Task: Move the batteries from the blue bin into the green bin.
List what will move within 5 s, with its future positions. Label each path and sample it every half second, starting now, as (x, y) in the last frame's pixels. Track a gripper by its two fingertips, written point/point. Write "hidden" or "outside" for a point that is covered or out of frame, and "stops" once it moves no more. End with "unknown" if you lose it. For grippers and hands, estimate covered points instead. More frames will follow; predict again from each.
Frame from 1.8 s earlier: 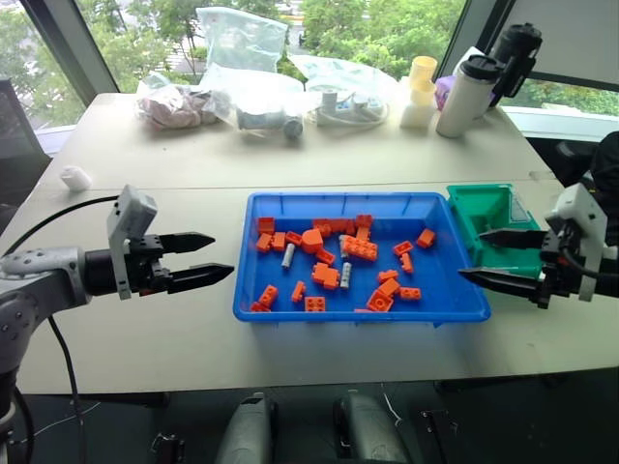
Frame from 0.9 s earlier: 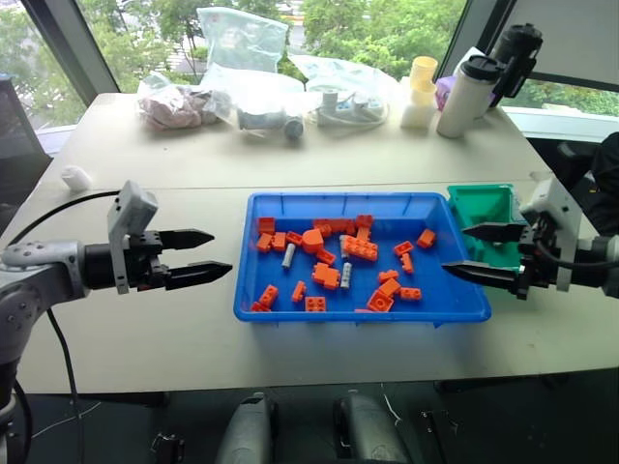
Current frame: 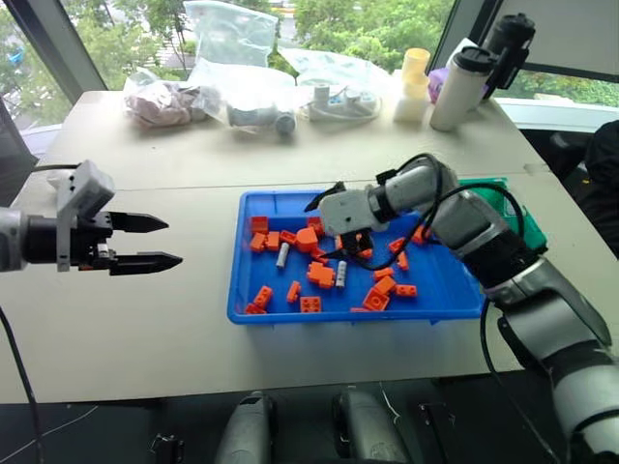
grey battery: (282, 255) (281, 256) (279, 256) (279, 256) (280, 255) (280, 255) (276, 258) (288, 253) (390, 188) (486, 179) hidden
left gripper: (169, 225)/(183, 260) (189, 224)/(205, 257) (209, 224)/(227, 254) (220, 228)/(238, 256) (205, 224)/(223, 253) (192, 215)/(211, 245) (195, 213)/(215, 241) (201, 212)/(221, 240) (258, 199)/(272, 234) (299, 192)/(307, 231) (293, 197)/(300, 233)
right gripper: (304, 211)/(318, 256) (300, 220)/(299, 253) (295, 230)/(279, 249) (313, 218)/(288, 232) (308, 223)/(280, 236) (285, 238)/(262, 260) (274, 245)/(262, 263) (287, 247)/(280, 258) (391, 185)/(383, 194) (488, 180)/(479, 188) (520, 206)/(499, 216)

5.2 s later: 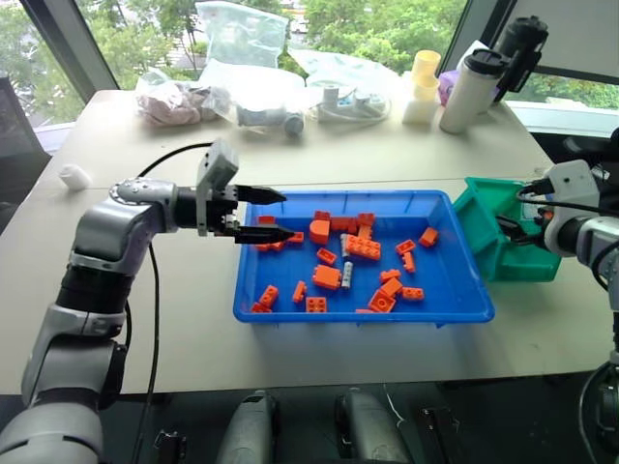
grey battery: (346, 276) (345, 276) (348, 275) (345, 275) (351, 271) (399, 247) (503, 210) (498, 221) (488, 228) hidden hidden
left gripper: (287, 199)/(295, 234) (280, 202)/(288, 239) (275, 206)/(285, 243) (276, 206)/(287, 242) (275, 205)/(288, 241) (280, 199)/(293, 234) (304, 187)/(314, 225) (299, 191)/(310, 227) (279, 189)/(292, 223) (262, 210)/(270, 251) (258, 213)/(268, 253)
right gripper: (526, 208)/(496, 218) (382, 197)/(348, 207) (370, 246)/(337, 256) (367, 268)/(334, 280) (357, 271)/(348, 281) (400, 246)/(391, 258) (507, 205)/(496, 215) (528, 196)/(503, 208) (509, 167)/(472, 177) (397, 216)/(387, 248) (370, 230)/(365, 262)

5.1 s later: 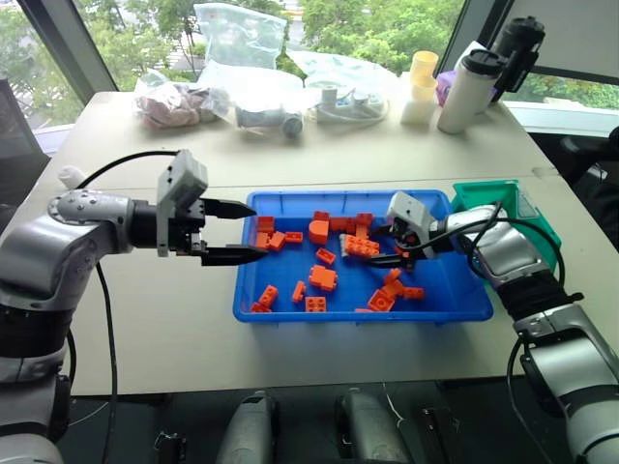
grey battery: (344, 246) (348, 246) (347, 246) (344, 246) (349, 244) (348, 242) (386, 217) (490, 182) (495, 203) (499, 225) (499, 242)
long orange brick: (362, 247) (370, 226) (388, 216) (392, 231) stops
left gripper: (257, 213)/(269, 252) (259, 210)/(272, 249) (262, 207)/(274, 246) (265, 204)/(277, 243) (262, 203)/(275, 241) (258, 202)/(273, 238) (268, 196)/(282, 232) (315, 179)/(326, 218) (279, 189)/(295, 225) (243, 200)/(263, 231) (210, 229)/(235, 256)
right gripper: (369, 231)/(364, 262) (377, 224)/(374, 240) (390, 197)/(373, 212) (387, 188)/(356, 202) (358, 224)/(335, 234) (354, 235)/(340, 246) (388, 215)/(378, 226) (492, 183)/(484, 191) (499, 189)/(477, 203) (505, 195)/(470, 216) (504, 227)/(469, 249)

